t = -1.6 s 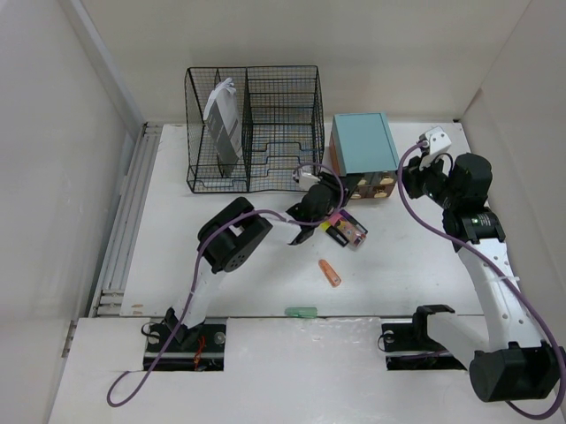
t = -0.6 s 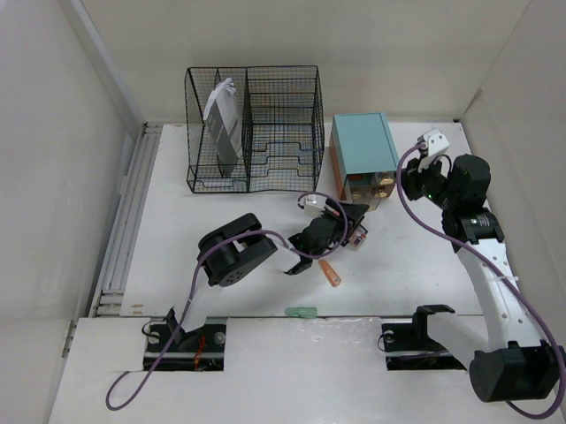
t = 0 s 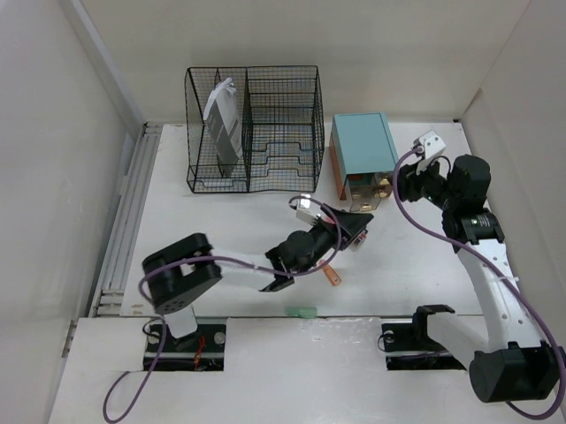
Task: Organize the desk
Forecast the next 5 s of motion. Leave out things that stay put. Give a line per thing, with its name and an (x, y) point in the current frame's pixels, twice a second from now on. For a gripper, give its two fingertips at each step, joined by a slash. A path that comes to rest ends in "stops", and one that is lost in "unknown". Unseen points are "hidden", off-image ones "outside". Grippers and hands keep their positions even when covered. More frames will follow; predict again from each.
clear tube with pink cap: (348, 231) (348, 231) (348, 231) (348, 231) (348, 231) (350, 229) (350, 232) (354, 240) (356, 245) stops
yellow-capped black highlighter: hidden hidden (334, 233) (334, 233) (334, 233) (335, 233) (333, 237) (331, 244) (328, 250) stops
robot's left gripper: (365, 223)/(371, 214) (296, 246)/(301, 245) (269, 254)/(277, 253) (261, 256)/(268, 254) (258, 257)/(265, 255) (257, 256)/(264, 254) (256, 256)/(263, 254) (256, 256)/(263, 254) (254, 255)/(261, 253) (251, 254)/(258, 252) (249, 255)/(256, 252)
robot's right gripper: (388, 176)/(400, 168) (359, 213)/(361, 207) (336, 226)/(341, 210) (320, 213)/(330, 200) (328, 224)/(339, 212) (329, 225)/(340, 213) (329, 227)/(339, 216) (333, 239)/(341, 227) (338, 249)/(345, 236) (339, 250)/(345, 235) (345, 250)/(350, 235)

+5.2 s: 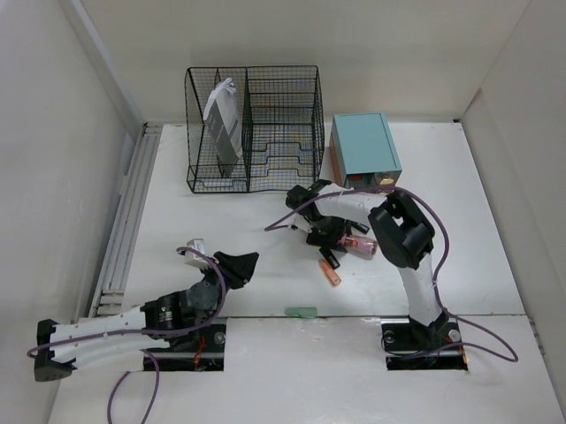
clear tube with pink cap: (356, 245) (355, 245) (345, 242) (352, 214) hidden hidden (370, 175) (365, 179) (365, 178) (365, 178) (362, 184)
robot's right gripper: (345, 251)/(350, 235) (344, 249)/(348, 237) (333, 246)/(337, 233) (315, 214)/(320, 199) (357, 186)/(362, 167) (350, 192)/(352, 175) (356, 178)/(359, 162) (352, 184)/(354, 169) (355, 185)/(357, 170) (358, 183)/(360, 168) (356, 186)/(356, 171)

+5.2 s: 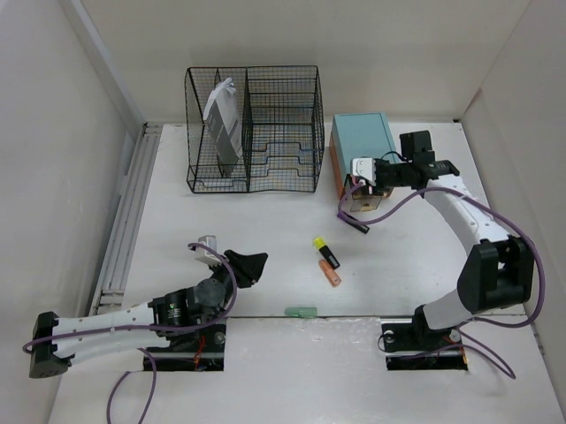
clear drawer with gold knob: (363, 195) (363, 195) (363, 195) (363, 195) (363, 194) (363, 193) hidden (359, 180) stops
robot's left gripper: (258, 254)/(265, 253) (258, 254)/(265, 253) (258, 255)/(265, 253) (257, 255)/(265, 253) (258, 255)/(266, 254) (258, 255)/(266, 253) (260, 253)/(267, 252) (275, 253)/(294, 253) (289, 250)/(292, 250) (316, 213)/(322, 212) (349, 205)/(349, 204)
robot's right gripper: (356, 187)/(356, 172) (355, 189)/(355, 172) (358, 194)/(357, 171) (358, 185)/(358, 185) (360, 209)/(360, 209) (357, 195)/(357, 195) (352, 185)/(352, 185) (350, 193)/(364, 167) (371, 183)/(380, 176) (376, 176)/(396, 165) (393, 167)/(393, 167)

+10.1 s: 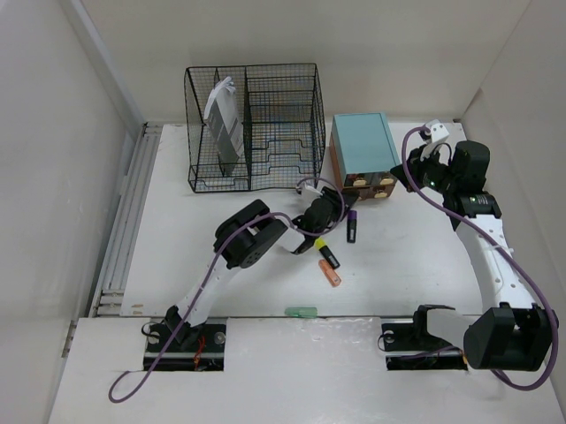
purple-capped black highlighter: (352, 226) (355, 231) (360, 237) (365, 243) (366, 244) (365, 244) hidden hidden hidden hidden hidden
clear drawer with gold knob: (356, 193) (357, 200) (358, 206) (358, 210) stops
robot's left gripper: (355, 200)/(358, 195) (358, 212)/(361, 208) (362, 226)/(365, 221) (362, 236)/(369, 227) (366, 233)/(367, 232) (309, 259)/(317, 262) (288, 281)/(306, 291) (284, 287)/(301, 297) (281, 287)/(298, 297) (278, 286)/(295, 295) (276, 285)/(292, 294)
robot's right gripper: (392, 168)/(392, 168) (392, 168)/(392, 168) (392, 168)/(392, 168) (391, 168)/(391, 168) (385, 177)/(400, 165) (378, 221)/(378, 215) (361, 260)/(355, 246) (363, 256)/(357, 243) (365, 254)/(359, 243) (363, 252)/(359, 245) (344, 235)/(341, 227)

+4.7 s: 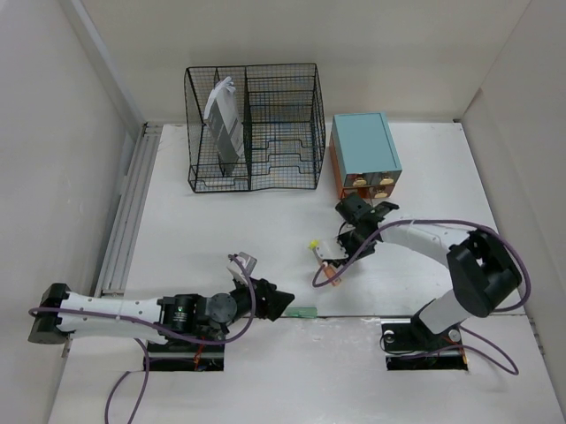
robot's left gripper: (276, 285)/(293, 294) (276, 285)/(292, 294) (276, 285)/(292, 294) (275, 285)/(292, 294) (273, 284)/(290, 292) (269, 281)/(284, 289) stops
robot's right gripper: (357, 255)/(353, 247) (345, 226)/(344, 218) (346, 204)/(346, 195) (350, 209)/(352, 192) (331, 214)/(331, 205) (317, 247)/(320, 239) (311, 248)/(315, 242) (310, 250)/(317, 242) (306, 250)/(314, 241) (302, 250)/(309, 241) (310, 254)/(317, 245)

